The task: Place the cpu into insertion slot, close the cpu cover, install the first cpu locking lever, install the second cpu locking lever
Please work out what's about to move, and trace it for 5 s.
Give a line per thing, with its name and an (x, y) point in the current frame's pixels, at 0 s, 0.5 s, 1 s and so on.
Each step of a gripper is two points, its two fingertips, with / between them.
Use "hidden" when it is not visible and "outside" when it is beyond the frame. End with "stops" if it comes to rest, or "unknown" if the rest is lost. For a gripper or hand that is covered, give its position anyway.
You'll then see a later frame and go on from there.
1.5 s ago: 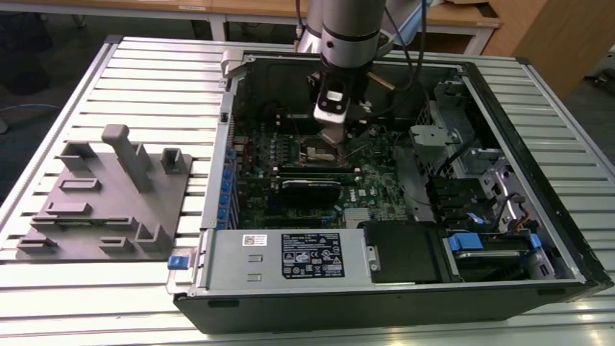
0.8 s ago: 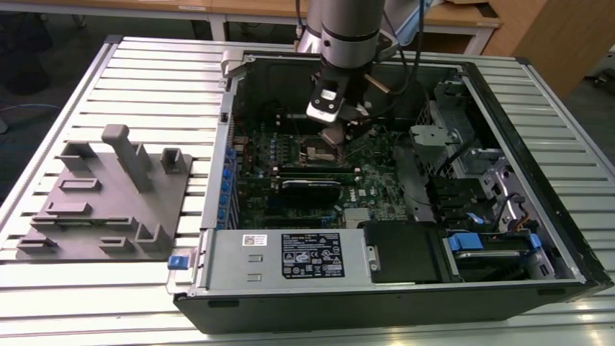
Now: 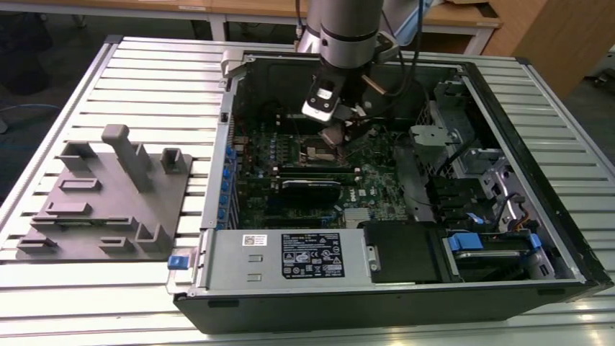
square silver CPU: (332, 135) (331, 135) (330, 135) (328, 136) (327, 136) (326, 137) (325, 137) stops
gripper: (343, 149)/(330, 134) (337, 149)/(324, 134) (337, 150)/(325, 134) (336, 151)/(326, 135) (336, 152)/(327, 135) (336, 153)/(328, 136) (335, 153)/(329, 136) (330, 154)/(323, 137) stops

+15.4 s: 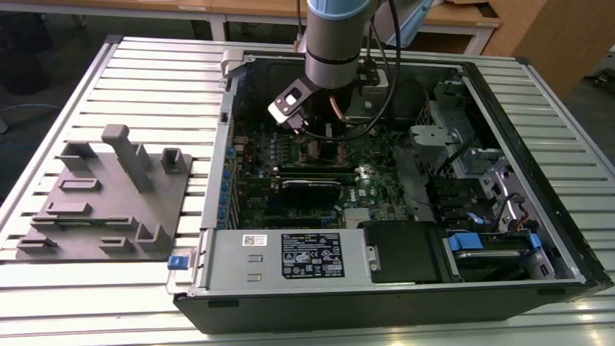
gripper: (322, 166)/(320, 147) (322, 166)/(320, 145) (323, 162)/(321, 141) (323, 160)/(321, 140) (323, 160)/(321, 140) (323, 156)/(322, 144) stops

